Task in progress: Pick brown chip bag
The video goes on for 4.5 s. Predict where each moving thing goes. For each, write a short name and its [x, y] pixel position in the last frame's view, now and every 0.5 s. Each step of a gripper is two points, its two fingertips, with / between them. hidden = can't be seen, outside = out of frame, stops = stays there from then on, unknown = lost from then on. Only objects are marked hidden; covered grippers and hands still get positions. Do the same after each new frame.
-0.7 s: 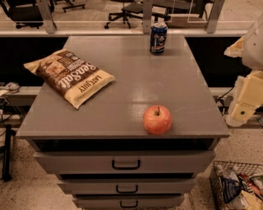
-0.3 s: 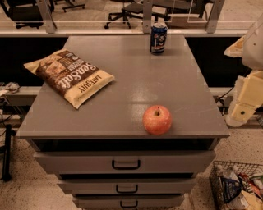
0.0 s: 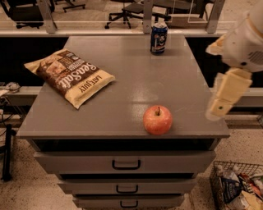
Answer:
brown chip bag: [69, 77] [69, 77] [69, 77] [69, 77] [69, 77] [69, 77] [69, 77] [69, 76] [68, 72] [68, 64]
robot gripper: [212, 117]/[208, 50] [163, 106]/[163, 46] [135, 101]/[140, 44] [118, 98]/[126, 43] [94, 92]/[108, 42] [75, 85]/[93, 46] [65, 84]/[84, 53] [64, 84]/[78, 62] [67, 79]/[75, 66] [70, 67]/[74, 61]

